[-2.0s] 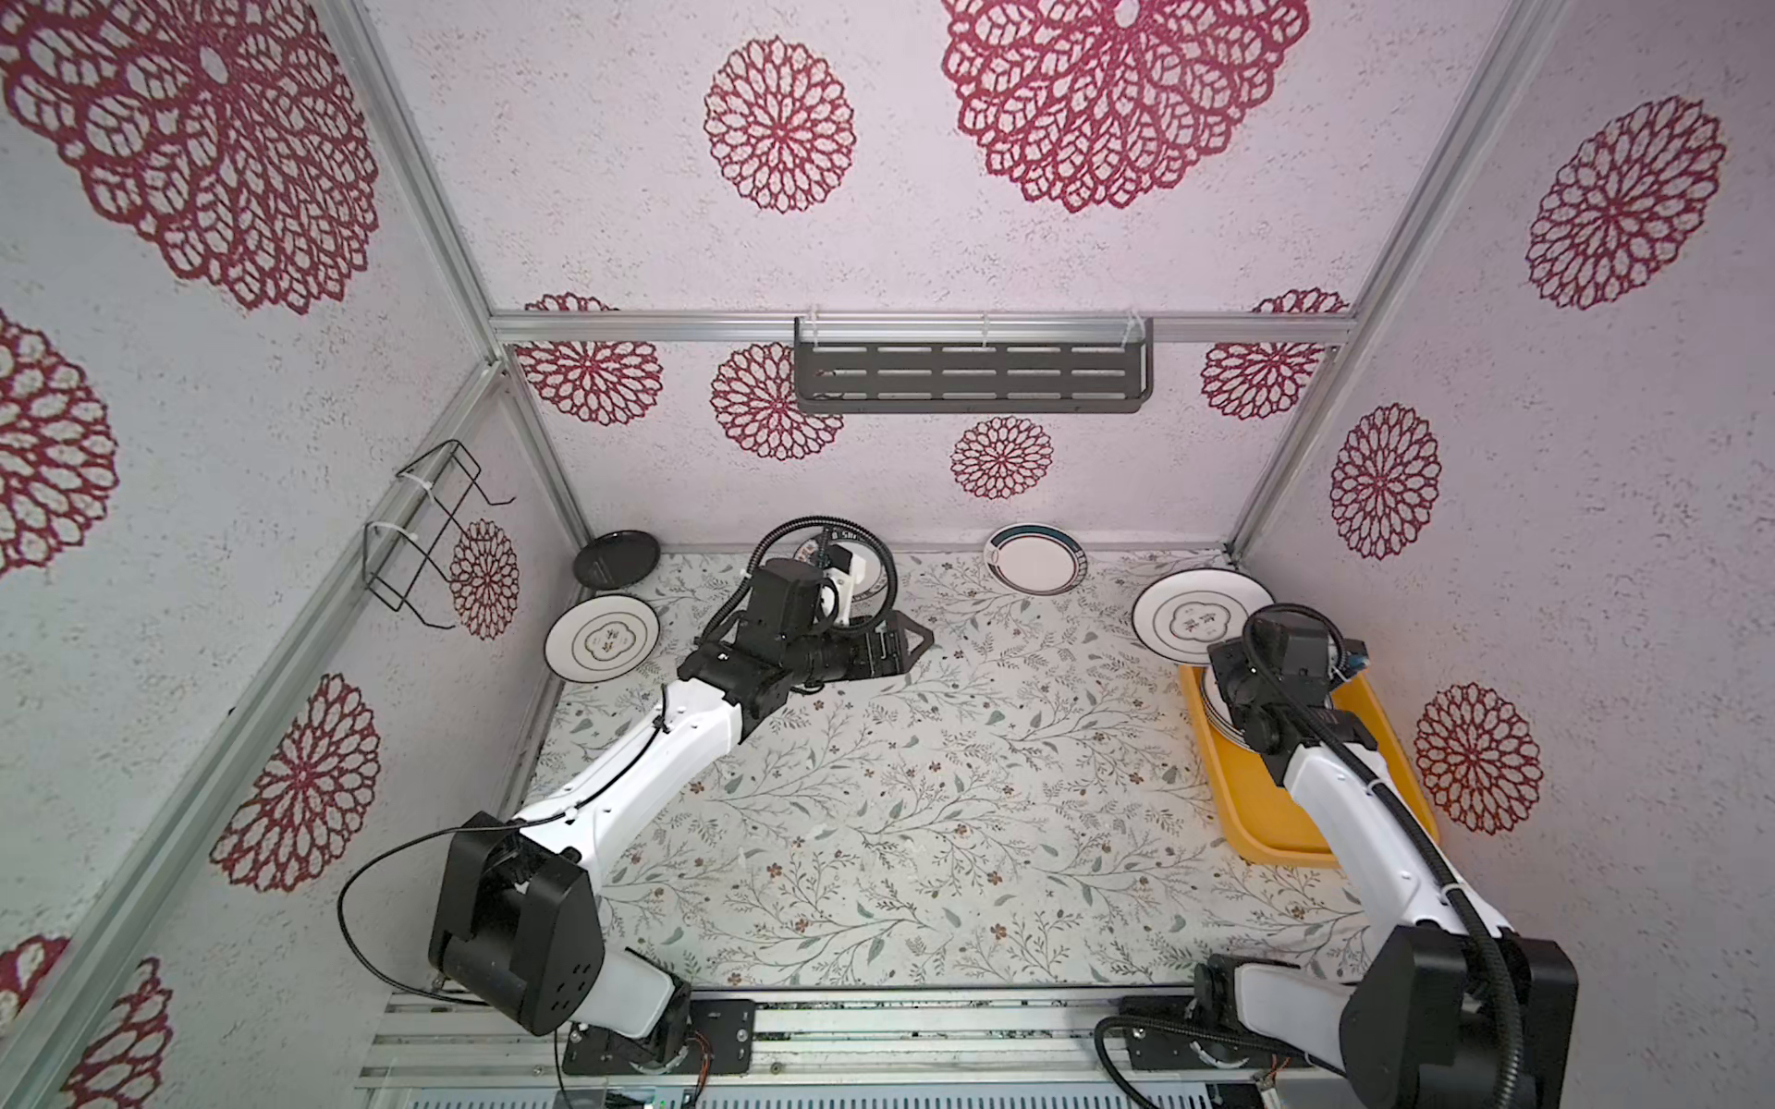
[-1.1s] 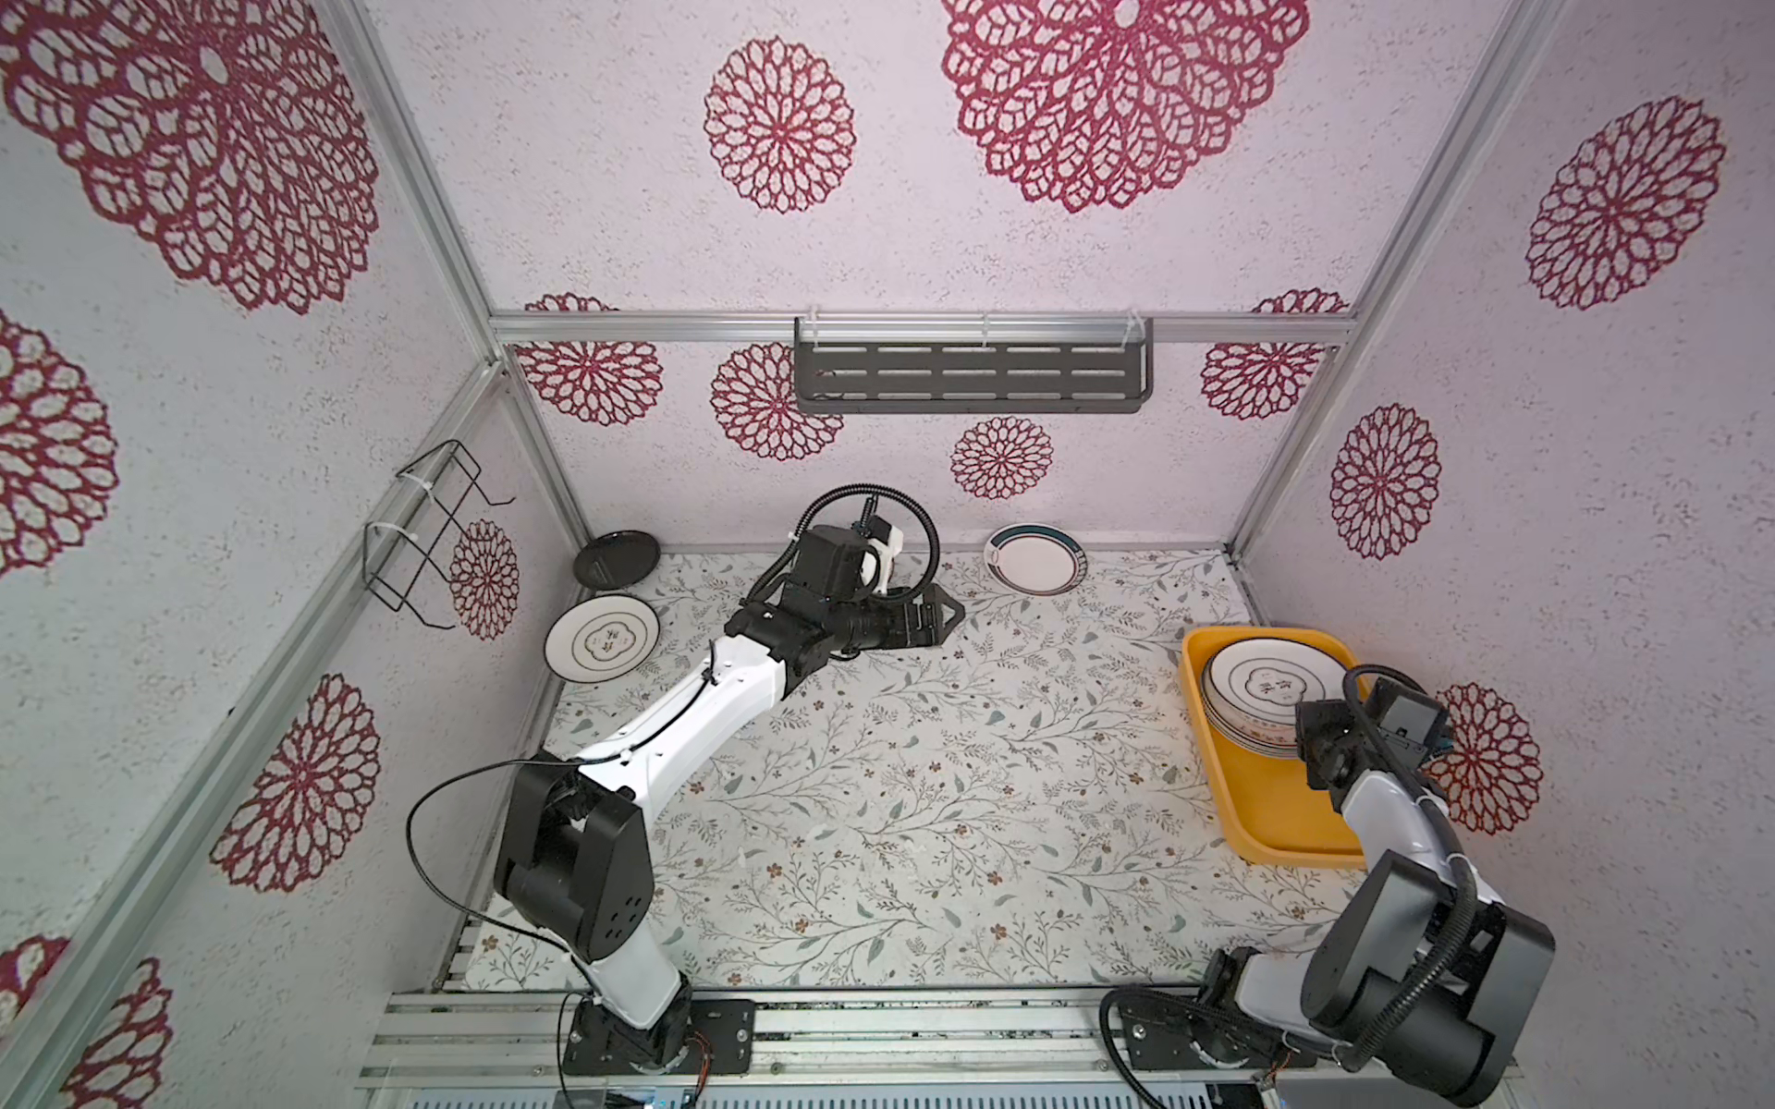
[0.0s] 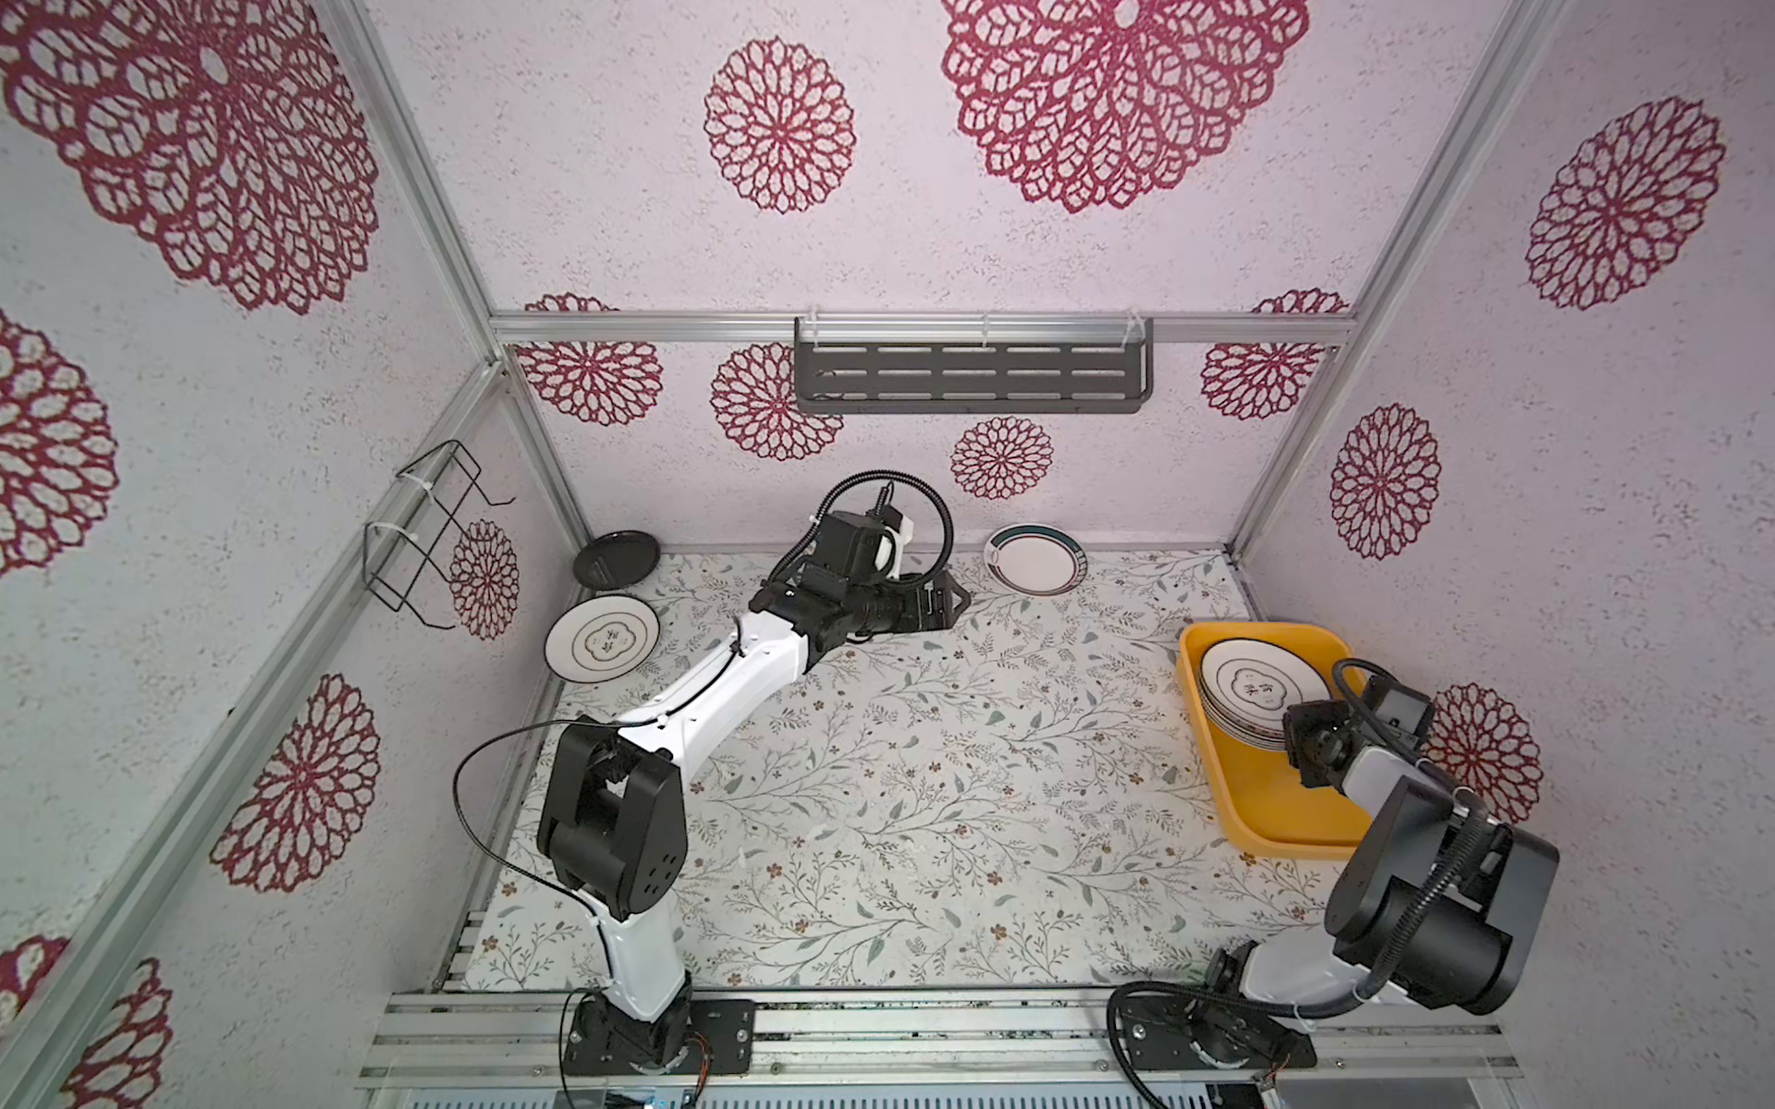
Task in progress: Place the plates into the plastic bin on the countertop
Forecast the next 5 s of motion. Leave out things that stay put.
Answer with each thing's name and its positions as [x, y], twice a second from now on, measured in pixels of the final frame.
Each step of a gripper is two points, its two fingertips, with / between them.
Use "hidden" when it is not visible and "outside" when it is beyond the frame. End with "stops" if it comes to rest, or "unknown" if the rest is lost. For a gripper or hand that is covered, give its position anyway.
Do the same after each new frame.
robot's left gripper: [911, 607]/[968, 599] [902, 624]/[959, 616] [894, 630]/[952, 621] [861, 615]/[917, 597] [816, 592]/[871, 566] [808, 582]/[859, 554] [804, 564]/[851, 533] [834, 564]/[872, 533] [843, 561]/[879, 528] [836, 573]/[874, 541] [851, 585]/[895, 559]
robot's right gripper: [1291, 714]/[1293, 726] [1288, 698]/[1297, 742] [1307, 665]/[1330, 730] [1236, 614]/[1273, 670] [1138, 555]/[1177, 598] [1080, 547]/[1113, 587] [1069, 553]/[1095, 595] [1065, 547]/[1079, 580] [1067, 568]/[1069, 574] [1065, 575]/[1065, 576] [1075, 611]/[1076, 612]

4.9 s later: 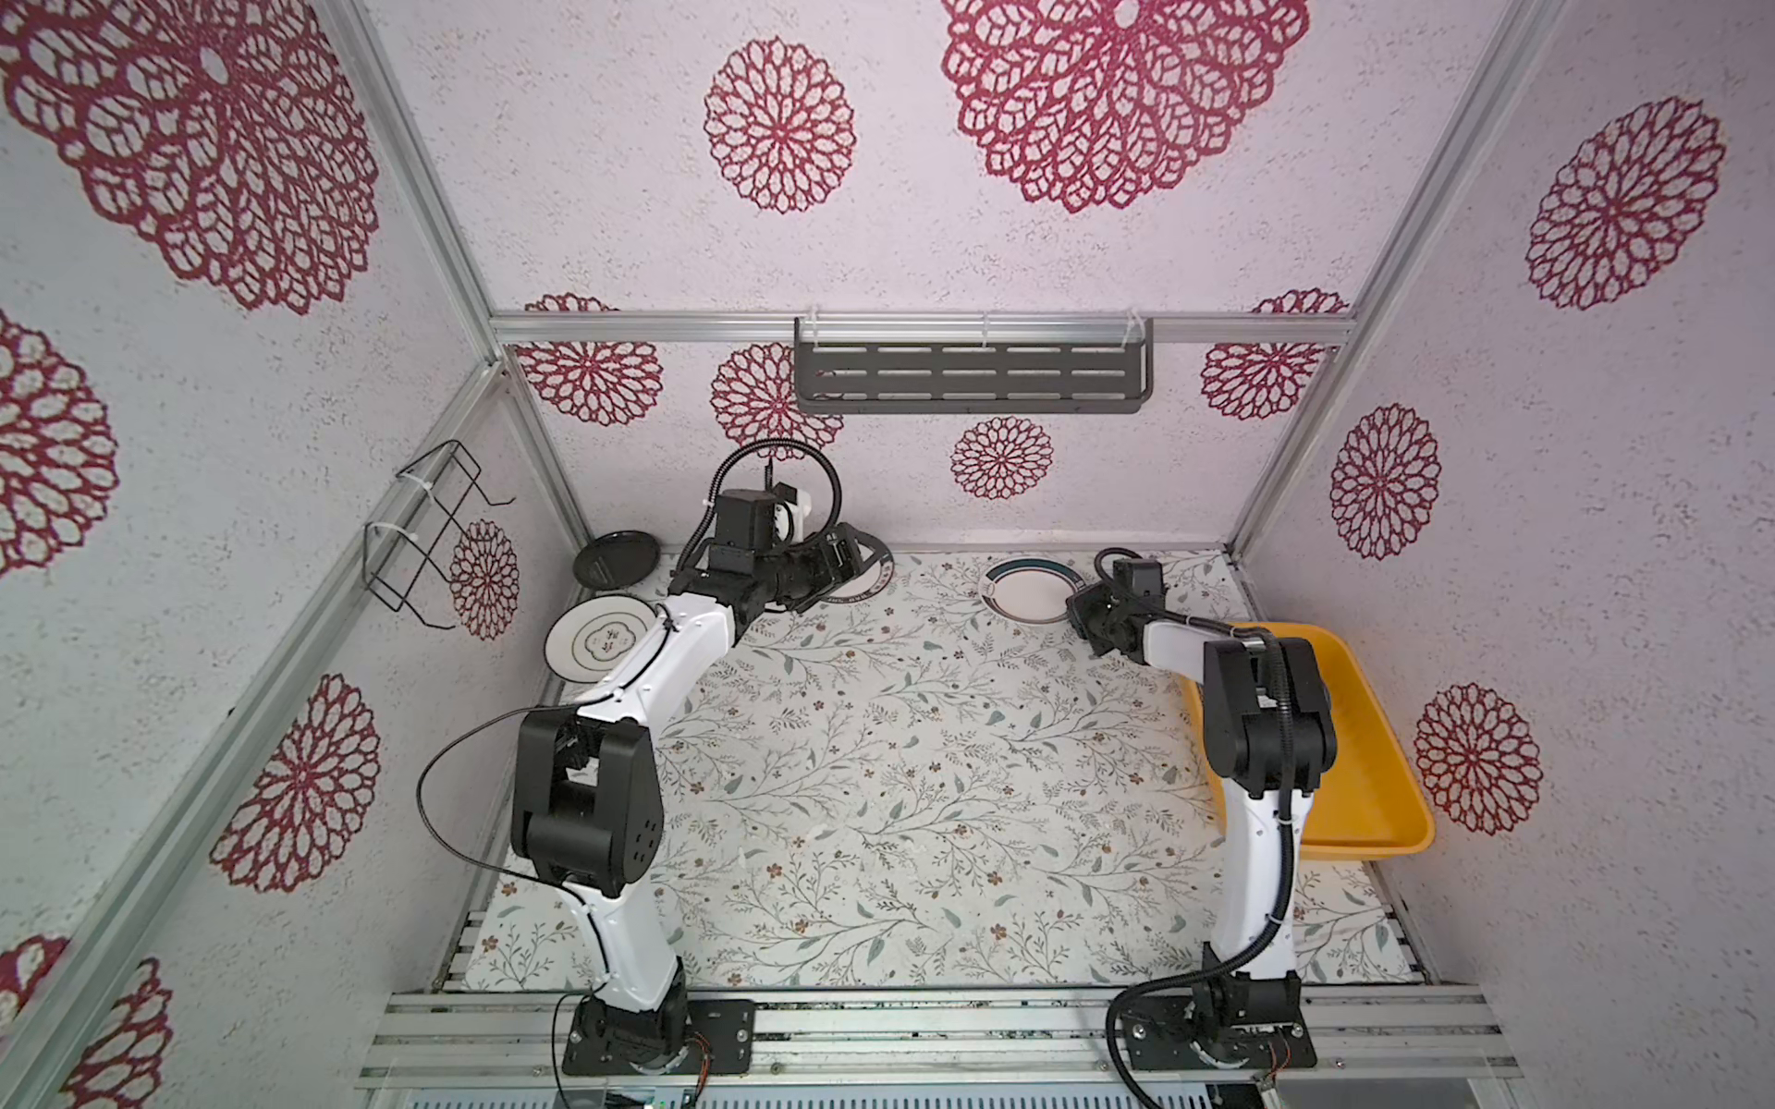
plate with green and red striped rim: [1034, 591] [1053, 607] [1079, 628] [1140, 657] [1203, 671] [1246, 680] [1263, 687] stops
robot's left gripper: [842, 579]/[885, 550] [891, 629]/[943, 613] [944, 691]/[1005, 693] [952, 708]/[1017, 718] [1002, 669]/[1067, 686] [1034, 657]/[1095, 678] [1002, 631]/[1060, 639] [988, 626]/[1045, 630] [967, 641]/[1026, 645] [932, 664]/[992, 665] [890, 705]/[950, 700]
robot's right gripper: [1072, 601]/[1072, 602] [1096, 630]/[1097, 631] [1133, 645]/[1134, 646] [1193, 677]/[1194, 679] [1236, 698]/[1236, 699] [1301, 723]/[1301, 725] [1311, 728]/[1311, 730] [1315, 725]/[1316, 727] [1311, 695]/[1319, 727] [1300, 671]/[1327, 734] [1216, 662]/[1254, 716]

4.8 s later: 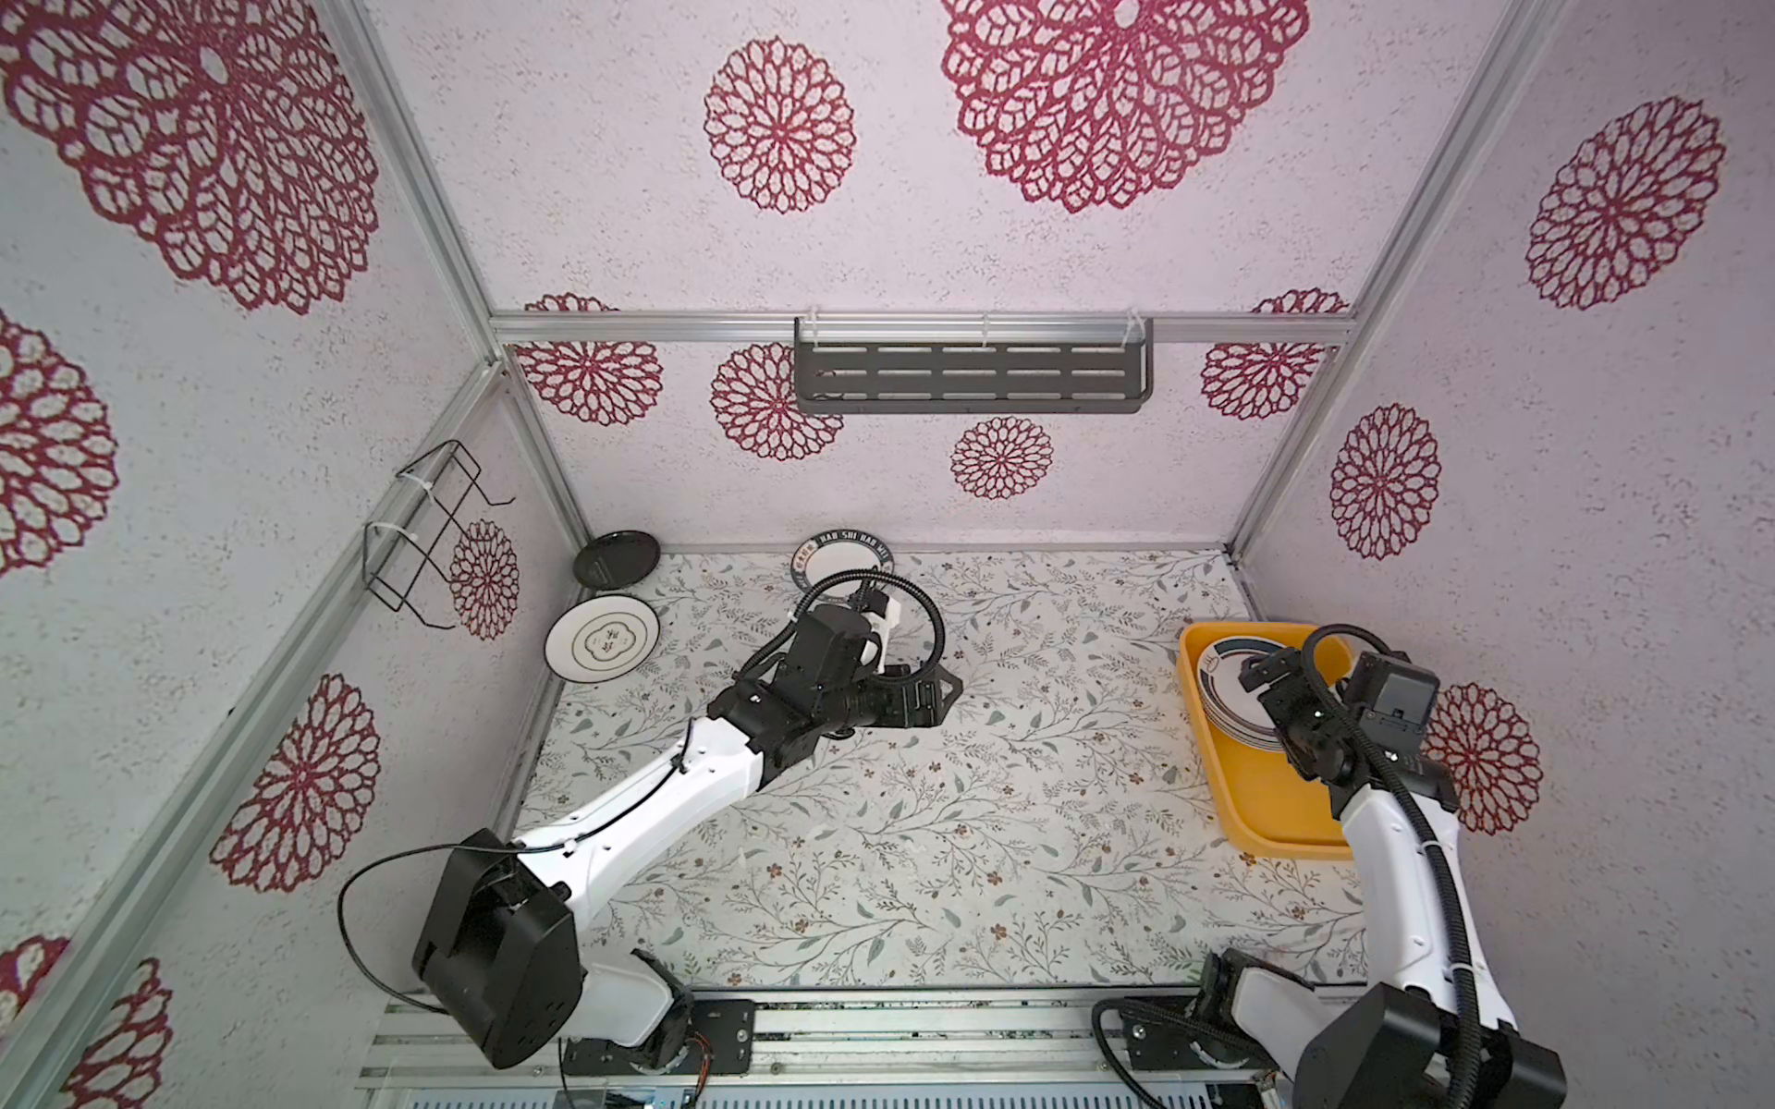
robot's left gripper: [900, 689]/[960, 687] [870, 712]/[930, 703] [824, 684]/[879, 661] [779, 622]/[829, 589] [767, 620]/[809, 581] [781, 624]/[808, 581] [794, 608]/[809, 566] [801, 593]/[808, 565] [805, 590]/[806, 584] [805, 591]/[806, 588] [820, 602]/[821, 599]
robot's right gripper: [1248, 662]/[1284, 719] [1180, 664]/[1219, 713] [1106, 642]/[1149, 685] [1039, 549]/[1081, 584] [992, 519]/[1029, 550] [976, 521]/[1012, 552] [975, 524]/[1009, 557] [976, 528]/[1010, 562] [980, 530]/[1015, 564] [981, 534]/[1016, 570] [990, 543]/[1023, 580]

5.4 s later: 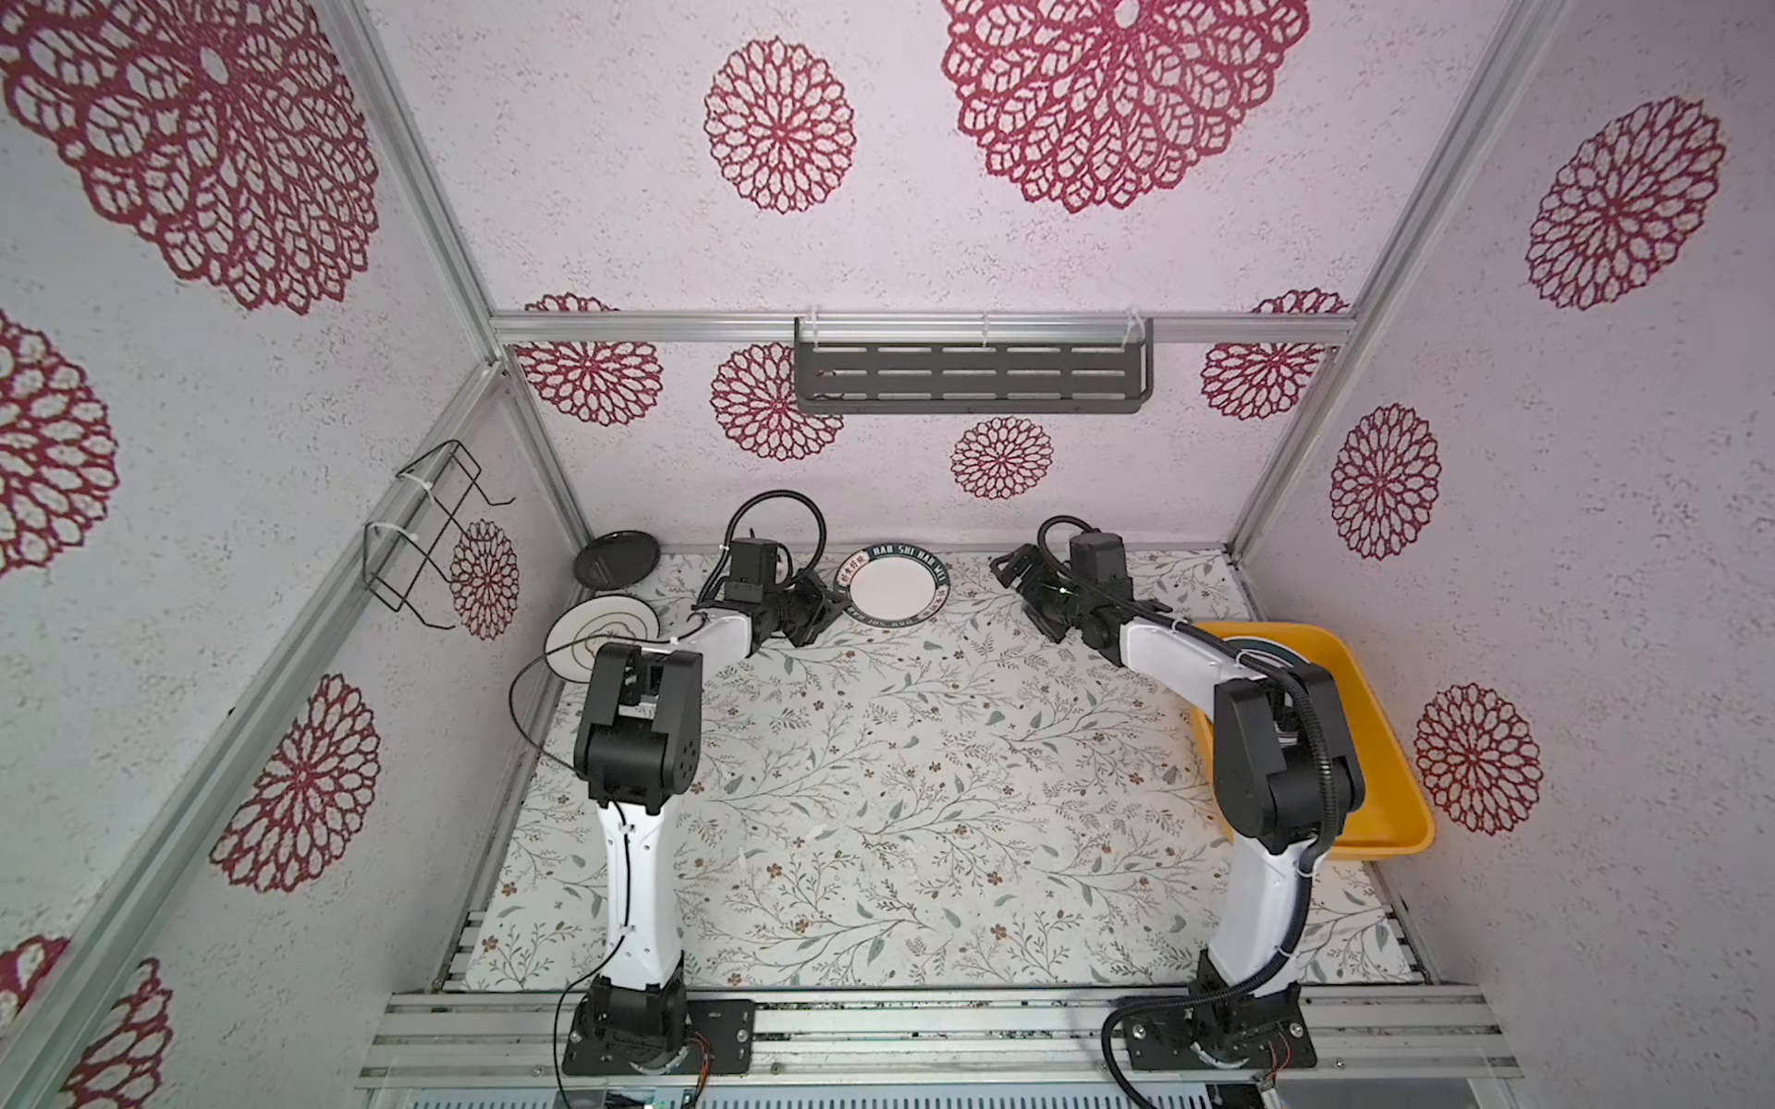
plate with lettered green rim: [890, 582] [921, 604] [946, 639] [948, 655] [947, 669] [989, 670] [1090, 646] [1201, 644] [1240, 656] [1256, 673] [1268, 667]
robot's left gripper: [847, 604]/[849, 601] [870, 623]/[872, 620] [894, 658]/[896, 655] [892, 676]/[894, 673] [885, 682]/[892, 675] [852, 679]/[887, 651] [823, 691]/[872, 665] [812, 667]/[874, 645] [761, 638]/[830, 613] [749, 638]/[811, 607] [751, 628]/[811, 594]
robot's right gripper: [998, 560]/[1029, 598] [988, 597]/[1019, 632] [986, 629]/[1017, 660] [983, 661]/[1001, 678] [1003, 673]/[1004, 674] [1019, 688]/[1019, 689] [1140, 665]/[1141, 666] [1256, 672]/[1256, 674] [1281, 689]/[1281, 691] [1299, 706]/[1299, 707] [1311, 695]/[1312, 697]

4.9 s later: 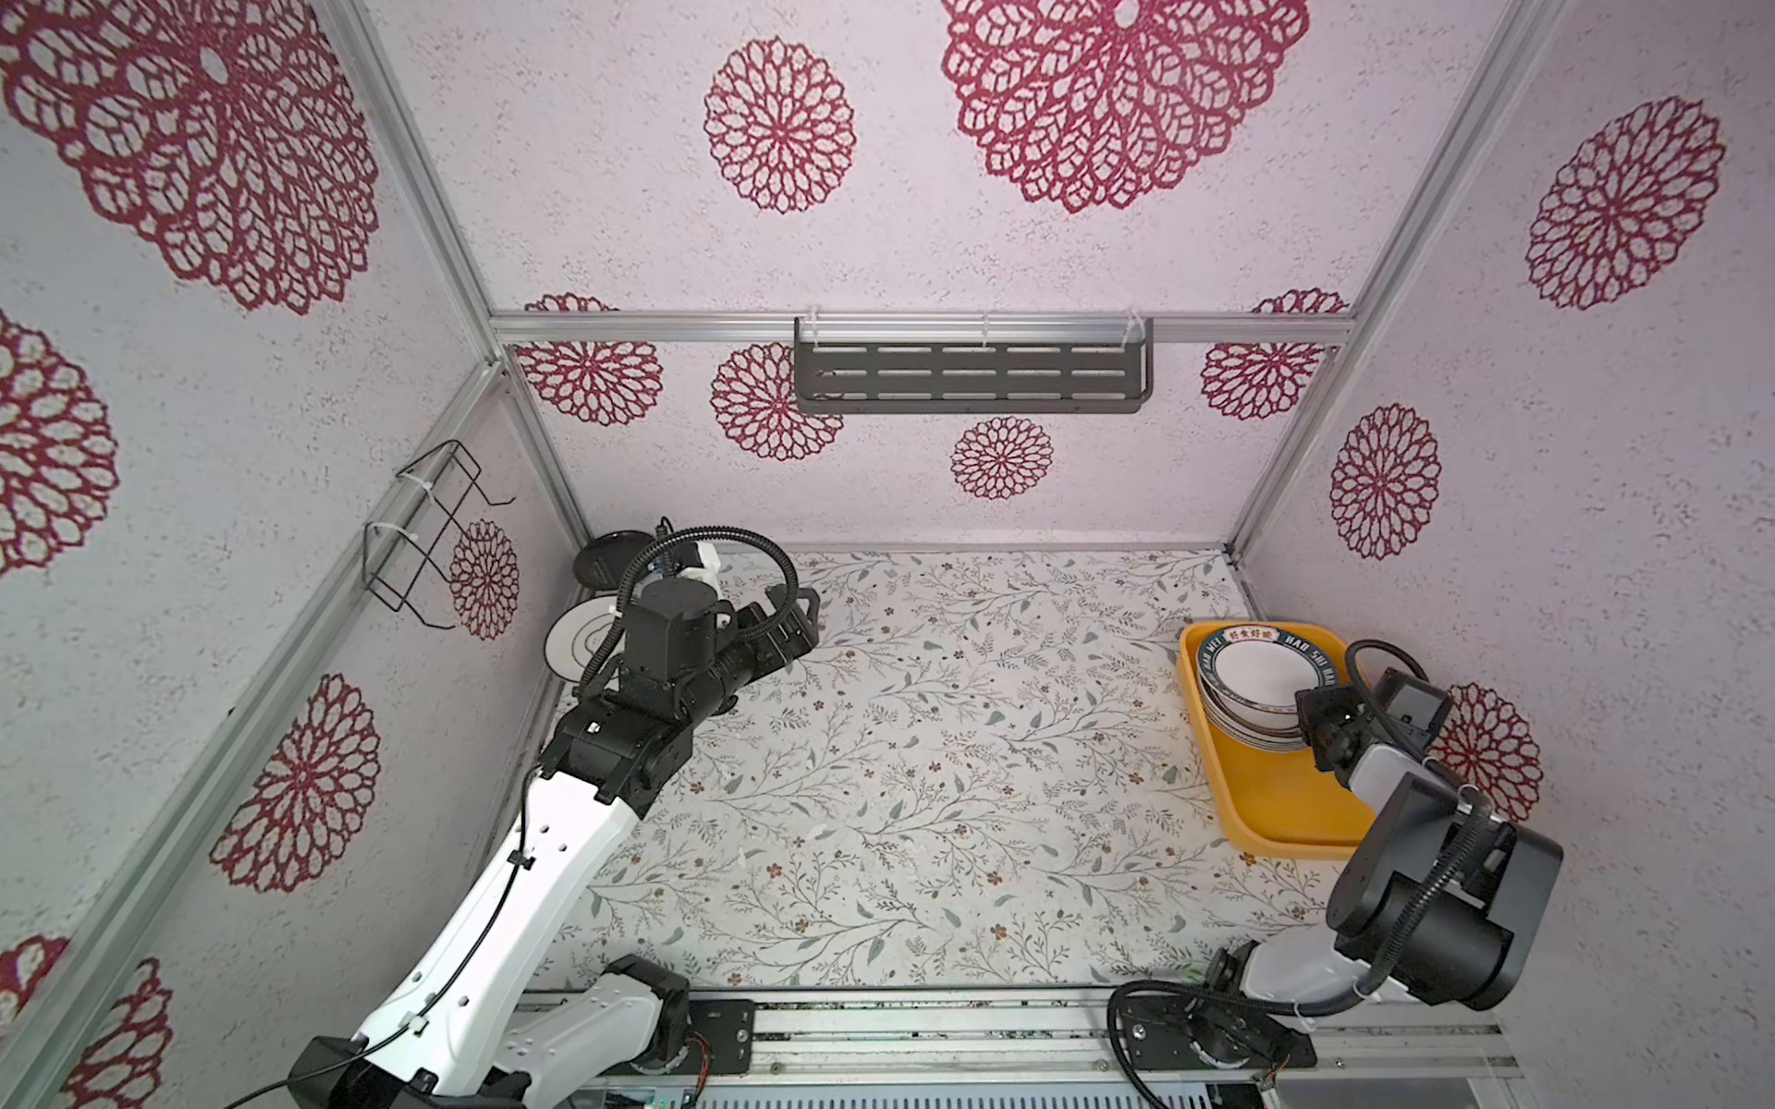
robot's left gripper: [753, 629]/[814, 595] [744, 628]/[800, 588] [748, 628]/[802, 587] [749, 632]/[801, 589] [748, 636]/[800, 594] [745, 656]/[795, 613] [687, 688]/[731, 634] [656, 732]/[682, 668] [618, 742]/[631, 677] [604, 723]/[609, 666] [600, 686]/[601, 652]
robot's right gripper: [1308, 697]/[1309, 699] [1311, 691]/[1312, 692] [1305, 694]/[1306, 699] [1299, 710]/[1302, 721] [1304, 693]/[1314, 725] [1296, 661]/[1325, 721] [1180, 625]/[1219, 669] [1016, 598]/[1054, 628] [925, 549]/[958, 574] [913, 531]/[940, 557] [919, 510]/[946, 537]

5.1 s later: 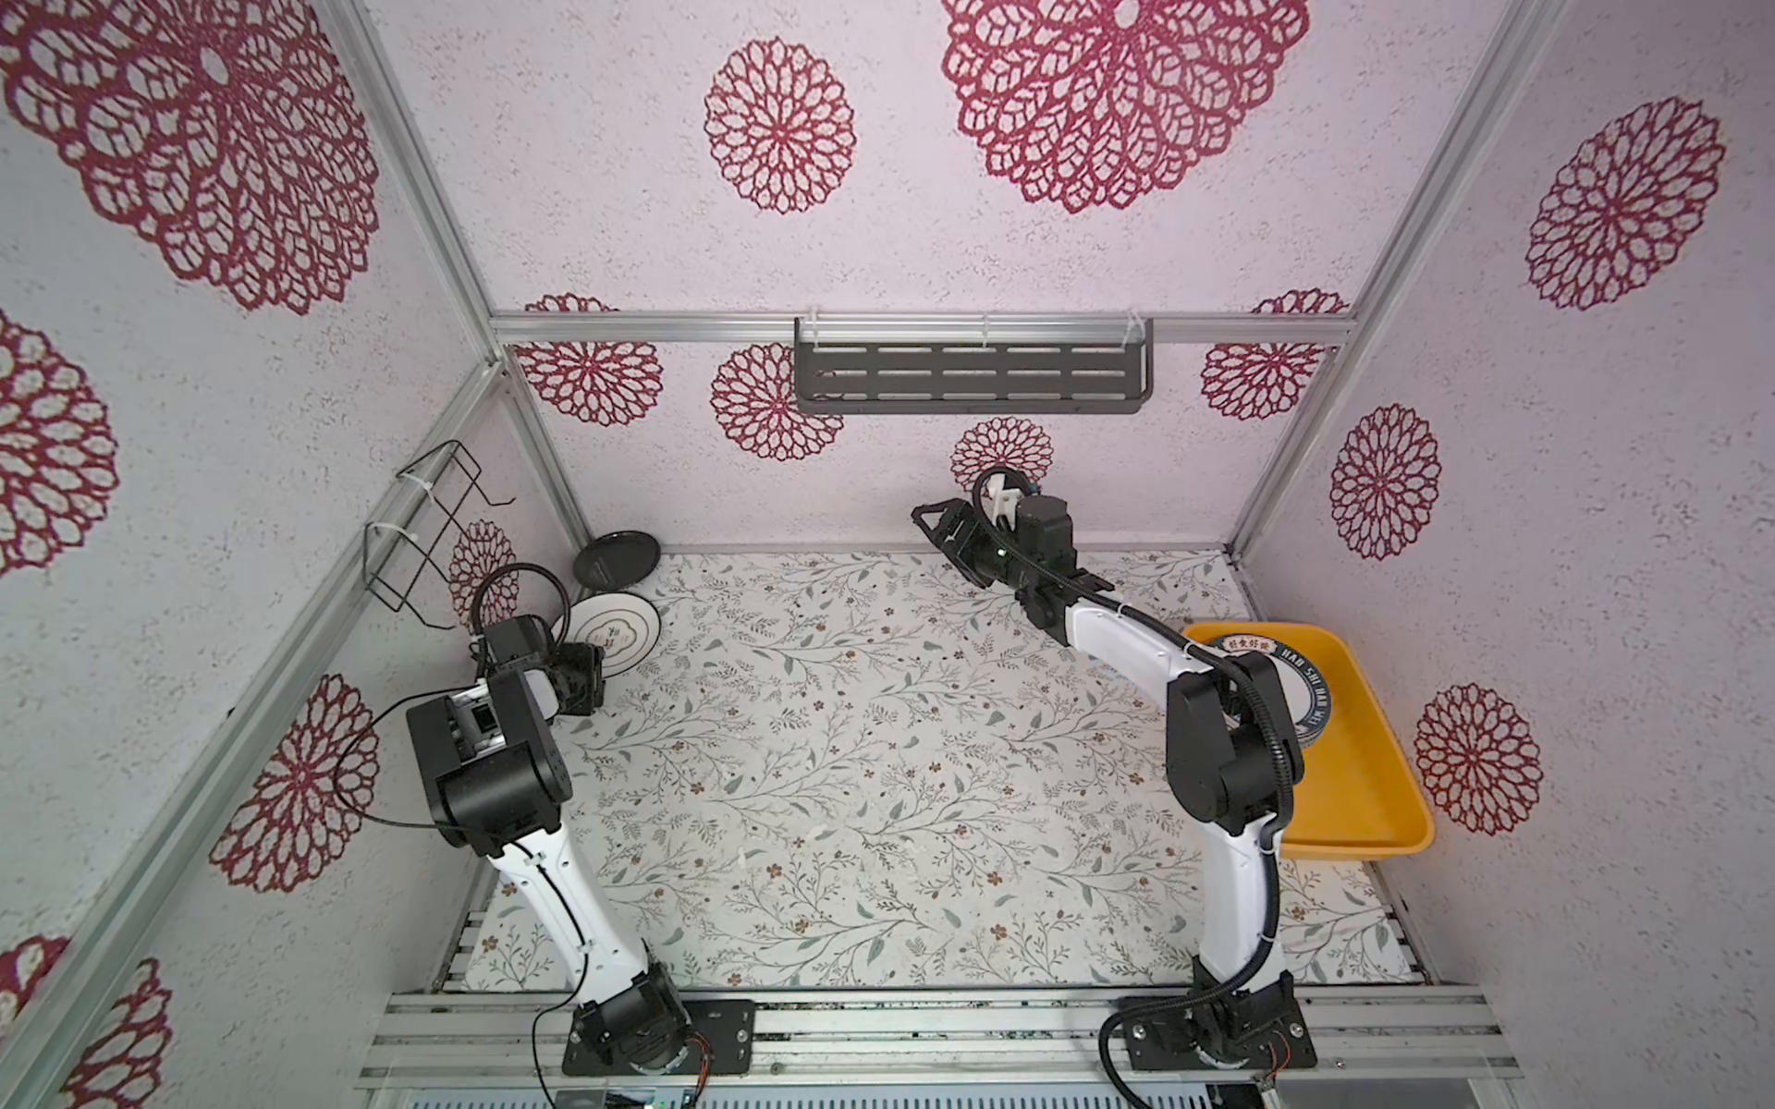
white plate with thin black rings: [605, 635] [614, 631] [653, 627] [726, 627] [820, 634] [826, 648] [835, 654] [856, 659] [955, 627] [1067, 622] [1176, 627]
robot's left gripper: [601, 683]/[601, 655] [602, 675]/[602, 671] [630, 678]/[630, 673] [710, 662]/[711, 658] [781, 673]/[783, 669] [783, 690]/[785, 686] [782, 697]/[789, 685] [762, 695]/[791, 655] [752, 706]/[789, 664] [792, 650]/[829, 608] [877, 605]/[922, 579]
robot's right gripper: [922, 510]/[949, 537] [928, 524]/[956, 553] [941, 559]/[968, 589] [950, 579]/[979, 609] [906, 623]/[935, 644] [886, 655]/[902, 664] [890, 652]/[891, 652] [909, 661]/[910, 661] [1014, 636]/[1015, 637] [1152, 625]/[1153, 626] [1226, 655]/[1227, 656]

